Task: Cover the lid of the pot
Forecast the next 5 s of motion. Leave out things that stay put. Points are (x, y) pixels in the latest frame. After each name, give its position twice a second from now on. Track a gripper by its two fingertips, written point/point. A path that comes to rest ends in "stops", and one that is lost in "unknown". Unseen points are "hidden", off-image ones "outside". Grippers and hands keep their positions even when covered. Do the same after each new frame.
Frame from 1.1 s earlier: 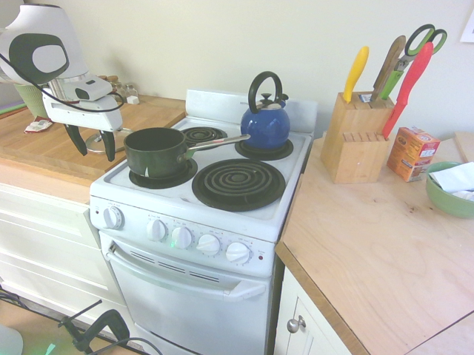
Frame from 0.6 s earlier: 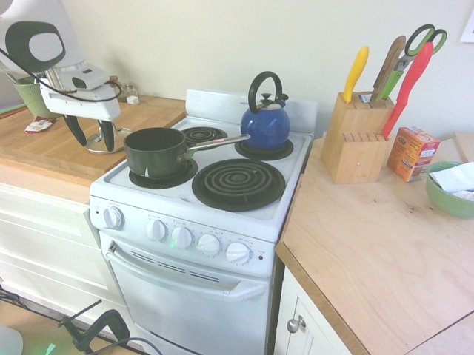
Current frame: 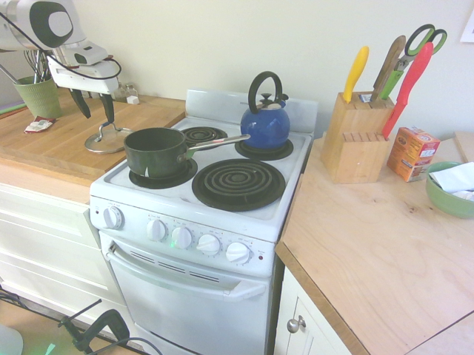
glass pot lid: (109, 140) (109, 140) (109, 140) (109, 140) (109, 140) (109, 140) (108, 131) (113, 111) (131, 107) (148, 121) (153, 129)
gripper: (110, 120)/(90, 116) (120, 124)/(100, 120) (119, 132)/(99, 128) (121, 133)/(101, 129) (118, 132)/(105, 130) (113, 131)/(108, 131) (111, 130)/(111, 130) (103, 91)/(103, 91) (130, 94)/(130, 94) (147, 113)/(147, 113) (151, 118)/(151, 118)

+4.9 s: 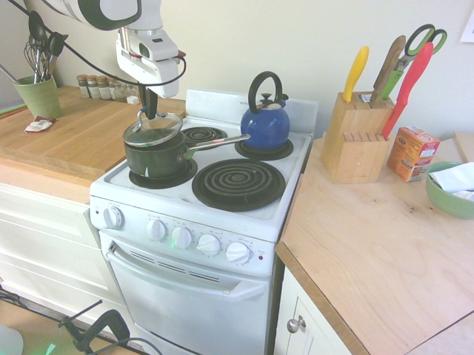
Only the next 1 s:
gripper: (151, 117)/(151, 117) (153, 124)/(153, 124) (155, 127)/(155, 127)

